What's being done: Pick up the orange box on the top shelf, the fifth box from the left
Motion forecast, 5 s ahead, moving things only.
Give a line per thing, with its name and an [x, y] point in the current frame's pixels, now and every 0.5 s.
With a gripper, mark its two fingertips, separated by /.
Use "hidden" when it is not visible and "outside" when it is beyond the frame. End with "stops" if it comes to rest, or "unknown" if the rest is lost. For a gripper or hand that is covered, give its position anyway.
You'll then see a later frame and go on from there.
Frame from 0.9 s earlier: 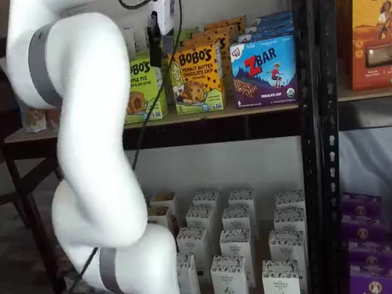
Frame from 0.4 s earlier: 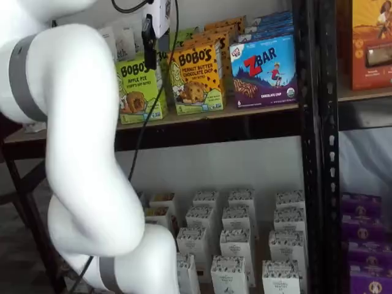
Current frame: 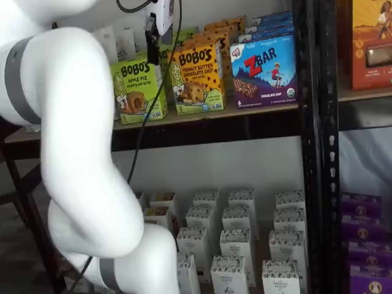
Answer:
gripper: [155, 61]/[167, 44] [168, 53]/[179, 35] [184, 54]/[194, 35] [195, 58]/[204, 39] [198, 66]/[206, 50] [199, 70]/[207, 54] [200, 72]/[206, 59] [200, 71]/[205, 60] [201, 71]/[206, 60] [201, 70]/[205, 60] [201, 69]/[204, 63]

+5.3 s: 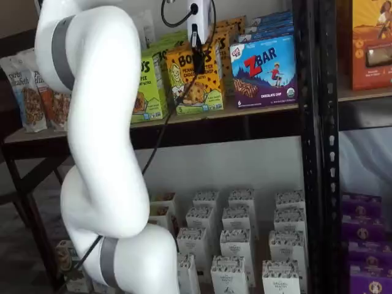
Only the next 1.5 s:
orange Bobo's peanut butter chocolate chip box: [196, 78] [195, 78] [191, 78] [186, 78]
gripper: [202, 70]/[205, 63] [201, 71]/[203, 65] [198, 70]/[201, 65] [188, 71]/[191, 66]

